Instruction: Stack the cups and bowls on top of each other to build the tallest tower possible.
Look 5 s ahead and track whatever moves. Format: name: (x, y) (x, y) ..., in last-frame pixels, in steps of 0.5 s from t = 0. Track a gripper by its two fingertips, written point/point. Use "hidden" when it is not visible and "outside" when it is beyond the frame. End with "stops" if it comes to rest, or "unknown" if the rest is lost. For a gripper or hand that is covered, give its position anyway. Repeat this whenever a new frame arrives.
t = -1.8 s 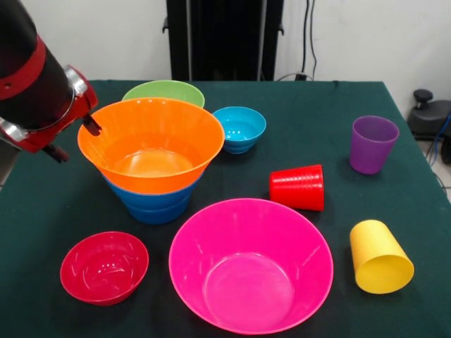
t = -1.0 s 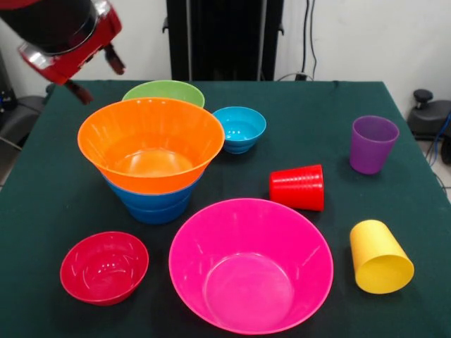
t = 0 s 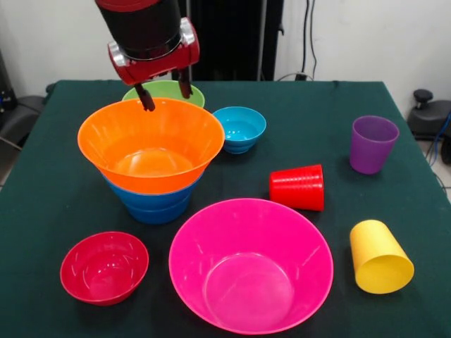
gripper: (186, 99)/(158, 108) (188, 85)/(161, 91) (234, 61)/(207, 65) (284, 76)/(257, 77) (301, 108)/(273, 107) (290, 129)/(263, 126) (284, 145)/(258, 142) (290, 154)/(265, 148) (288, 170)/(264, 162) (265, 179)/(243, 172) (245, 187)/(226, 178)

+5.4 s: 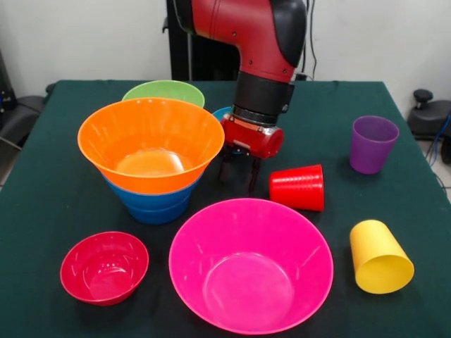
red cup: (297, 187) (297, 187) (297, 187) (310, 194) (318, 197) (319, 194) stops
gripper: (245, 192)/(226, 183) (246, 196)/(227, 188) (246, 196)/(227, 188) (263, 198)/(243, 190) (280, 198)/(259, 189) (284, 195)/(262, 187) (290, 191)/(267, 183) (289, 194)/(266, 187) (276, 208)/(256, 199) (270, 214)/(250, 206) (271, 214)/(251, 206)

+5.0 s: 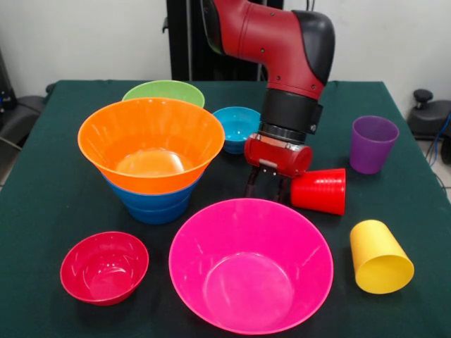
large pink bowl: (251, 266) (251, 266) (251, 266) (251, 266) (251, 266) (251, 266) (251, 266) (251, 266) (252, 269) (262, 272) (266, 269)
gripper: (271, 214)/(251, 206) (284, 212)/(263, 204) (295, 204)/(272, 197) (294, 206)/(271, 199) (278, 213)/(258, 205) (273, 217)/(253, 209) (279, 213)/(259, 205) (288, 201)/(267, 194) (285, 198)/(264, 190) (258, 217)/(239, 209) (253, 229)/(235, 220)

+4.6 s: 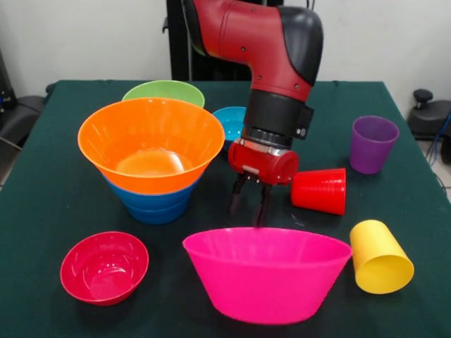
red cup: (319, 192) (319, 192) (319, 192) (319, 192) (319, 192) (319, 192) (319, 192) (319, 192) (322, 189) (333, 181) (351, 162)
large pink bowl: (266, 273) (266, 267) (265, 286) (264, 300) (262, 309) stops
purple cup: (373, 144) (373, 144) (373, 144) (373, 144) (373, 144) (373, 144) (373, 144) (373, 144) (373, 144) (374, 144) (382, 136)
gripper: (253, 225)/(235, 216) (254, 229)/(236, 220) (256, 228)/(238, 219) (269, 217)/(249, 209) (278, 209)/(257, 200) (279, 215)/(258, 206) (282, 242)/(262, 233) (283, 259)/(262, 250) (290, 252)/(269, 244) (339, 195)/(316, 187) (358, 166)/(333, 160)

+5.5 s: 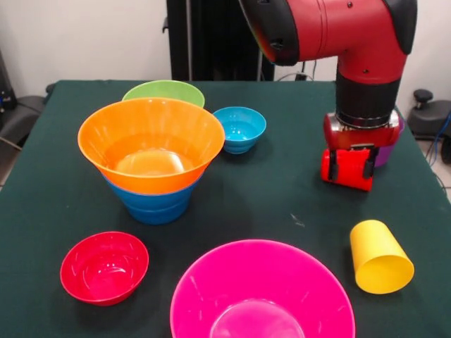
red cup: (349, 168) (348, 171) (345, 176) (344, 179) stops
large pink bowl: (262, 311) (262, 311) (262, 311) (262, 311) (262, 311) (262, 311) (262, 311) (262, 311) (261, 314) (260, 321) (260, 325)
gripper: (365, 178)/(340, 179) (375, 182)/(351, 187) (384, 196)/(361, 206) (362, 210)/(342, 224) (367, 208)/(347, 223) (371, 205)/(350, 220) (362, 197)/(339, 213) (336, 209)/(312, 224) (313, 226)/(289, 240) (316, 245)/(292, 259) (317, 246)/(293, 260)

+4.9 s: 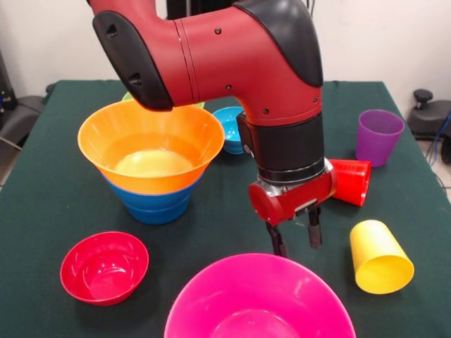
large pink bowl: (260, 325) (259, 325) (259, 324) (259, 324) (259, 324) (259, 324) (259, 324) (259, 324) (263, 323) (273, 320) (241, 303)
gripper: (316, 248)/(292, 262) (322, 231)/(297, 244) (318, 207)/(292, 221) (317, 209)/(291, 223) (318, 228)/(291, 241) (317, 243)/(290, 256) (316, 255)/(290, 267) (316, 263)/(291, 273) (307, 266)/(283, 274) (297, 273)/(273, 280) (287, 290)/(262, 295)

